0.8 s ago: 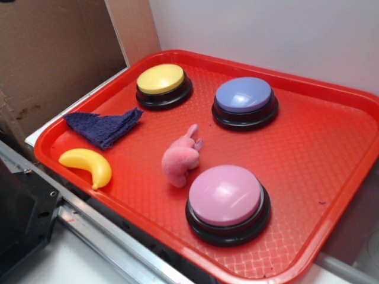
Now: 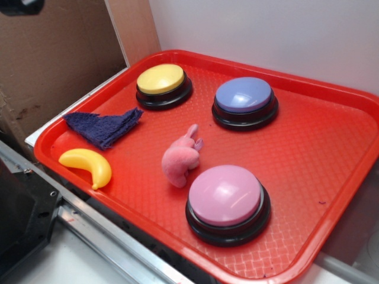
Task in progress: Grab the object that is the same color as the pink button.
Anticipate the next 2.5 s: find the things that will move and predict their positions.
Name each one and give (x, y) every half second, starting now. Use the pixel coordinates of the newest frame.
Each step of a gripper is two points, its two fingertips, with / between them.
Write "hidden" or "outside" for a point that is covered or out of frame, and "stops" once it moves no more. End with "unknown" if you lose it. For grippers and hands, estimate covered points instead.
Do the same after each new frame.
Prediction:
pink plush bunny: (181, 158) (181, 158) (181, 158) (158, 132) (135, 107) (111, 81)
robot's right gripper: outside/(32, 14) (46, 78)/(99, 58) (120, 136)/(171, 118) (160, 168)/(208, 154) (163, 157)/(197, 147) (117, 89)/(145, 86)

